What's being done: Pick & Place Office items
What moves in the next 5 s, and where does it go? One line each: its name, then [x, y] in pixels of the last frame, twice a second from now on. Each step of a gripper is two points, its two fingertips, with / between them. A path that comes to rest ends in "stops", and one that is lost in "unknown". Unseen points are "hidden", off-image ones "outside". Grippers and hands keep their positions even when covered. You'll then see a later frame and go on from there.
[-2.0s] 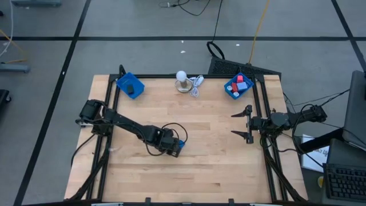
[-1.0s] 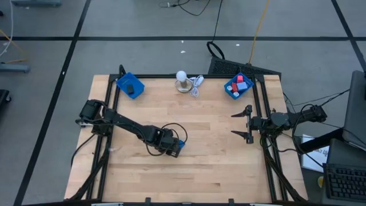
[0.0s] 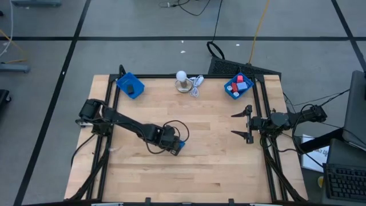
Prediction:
dark blue block: [180, 142] [186, 137] [191, 137] [171, 119] [143, 89] [133, 84] [132, 84] [132, 85] hidden hidden [137, 88]
robot's left gripper: [170, 144]/[172, 145] [183, 137]/[184, 139] [192, 142]/[193, 144] [175, 123]/[175, 125] [147, 91]/[148, 91] [140, 85]/[141, 85] [133, 88]/[135, 87] [133, 89]/[137, 88] [140, 85]/[144, 85] [145, 89]/[148, 91] [149, 98]/[152, 101]

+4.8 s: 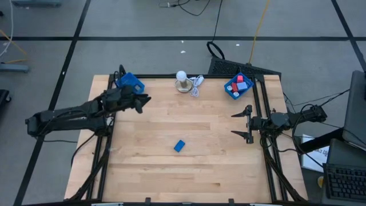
robot's left gripper: [148, 94]/[151, 97] [150, 101]/[153, 105] [160, 112]/[162, 115] [171, 124]/[174, 126] [190, 146]/[191, 152] [186, 149]/[187, 159] [167, 139]/[172, 148] [168, 134]/[173, 143] [167, 131]/[170, 140] [167, 134]/[170, 143] [165, 135]/[168, 143]

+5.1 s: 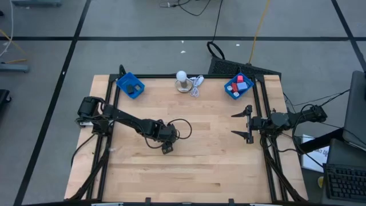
bright blue block: hidden hidden hidden hidden hidden [155, 105] [137, 91] hidden hidden hidden hidden
robot's left gripper: [165, 135]/[168, 143] [163, 135]/[166, 144] [163, 136]/[166, 145] [164, 137]/[166, 144] [170, 134]/[172, 139] [164, 114]/[167, 119] [135, 89]/[140, 89] [127, 86]/[132, 85] [129, 87]/[135, 85] [138, 86]/[144, 85] [146, 91]/[148, 96]

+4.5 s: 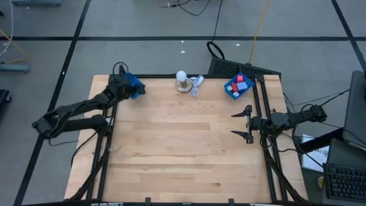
robot's left gripper: [138, 86]/[144, 85] [146, 91]/[148, 96] [153, 106]/[152, 114] [140, 102]/[140, 111] [137, 105]/[137, 114] [140, 108]/[140, 117] [143, 111]/[143, 121] stops

